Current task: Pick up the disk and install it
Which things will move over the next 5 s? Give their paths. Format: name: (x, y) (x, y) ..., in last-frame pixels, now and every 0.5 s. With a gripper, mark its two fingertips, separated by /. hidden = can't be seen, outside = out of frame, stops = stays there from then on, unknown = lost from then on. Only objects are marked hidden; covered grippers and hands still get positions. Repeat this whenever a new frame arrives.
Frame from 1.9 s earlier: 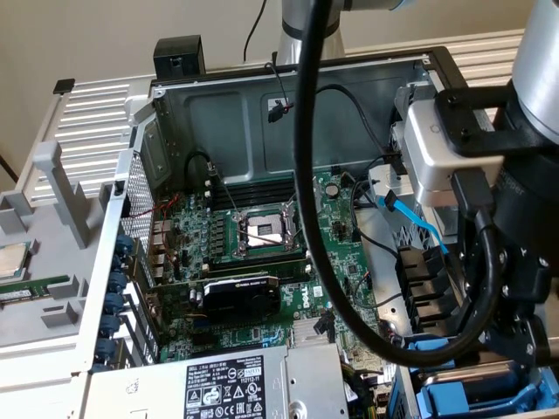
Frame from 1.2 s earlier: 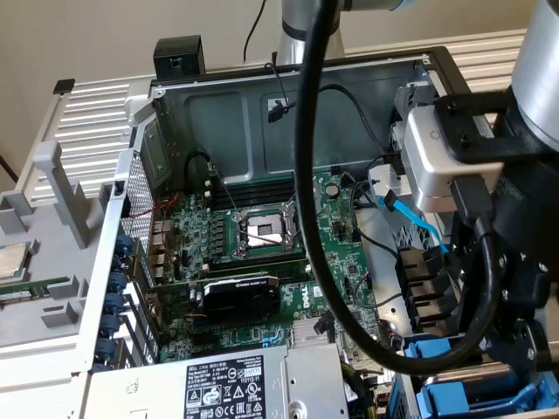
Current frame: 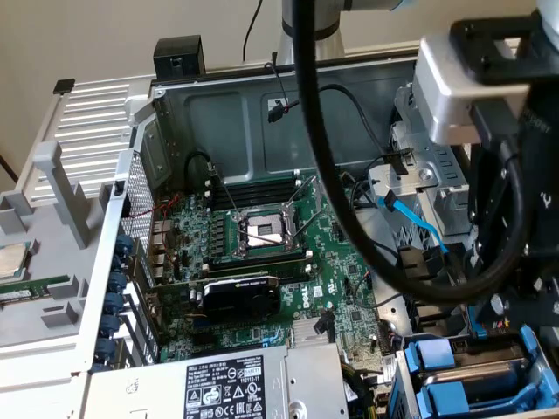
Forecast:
black robot gripper: (498, 311)/(509, 320) (498, 293)/(510, 303) (498, 283)/(511, 292) (499, 282)/(513, 292) (501, 282)/(514, 292) (502, 281)/(516, 292) (501, 280)/(526, 296) (499, 279)/(540, 304) (498, 279)/(543, 307) (498, 281)/(548, 309) (498, 284)/(553, 310)

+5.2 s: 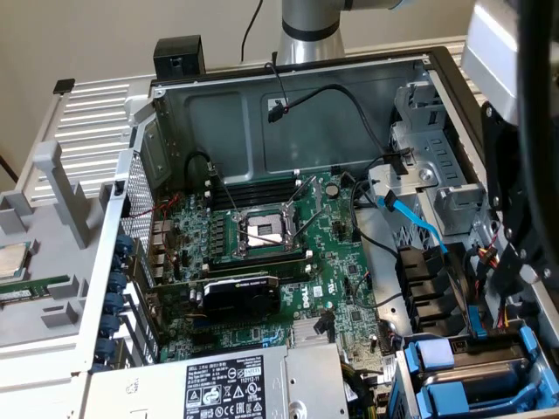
black robot gripper: (499, 286)/(556, 309) (498, 290)/(557, 307) (498, 291)/(557, 305) (497, 291)/(557, 303) (498, 291)/(557, 300) (499, 292)/(557, 298) (500, 293)/(557, 296) (501, 294)/(557, 294) (502, 295)/(557, 292) (503, 296)/(556, 291) (504, 297)/(542, 295)

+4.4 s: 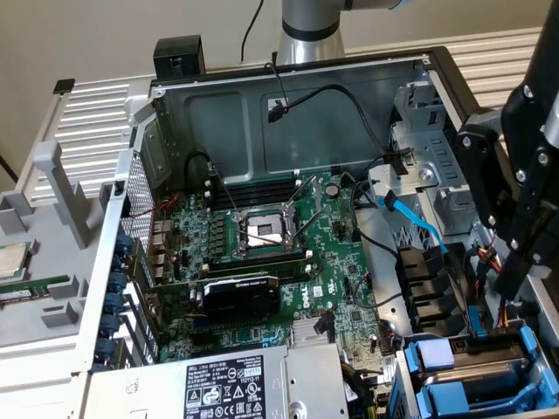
black robot gripper: (503, 296)/(557, 291) (504, 297)/(544, 294) (505, 298)/(530, 297) (506, 299)/(515, 300) (505, 294)/(514, 296) (504, 290)/(513, 292) (503, 287)/(512, 288) (503, 284)/(511, 286) (502, 282)/(511, 284) stops

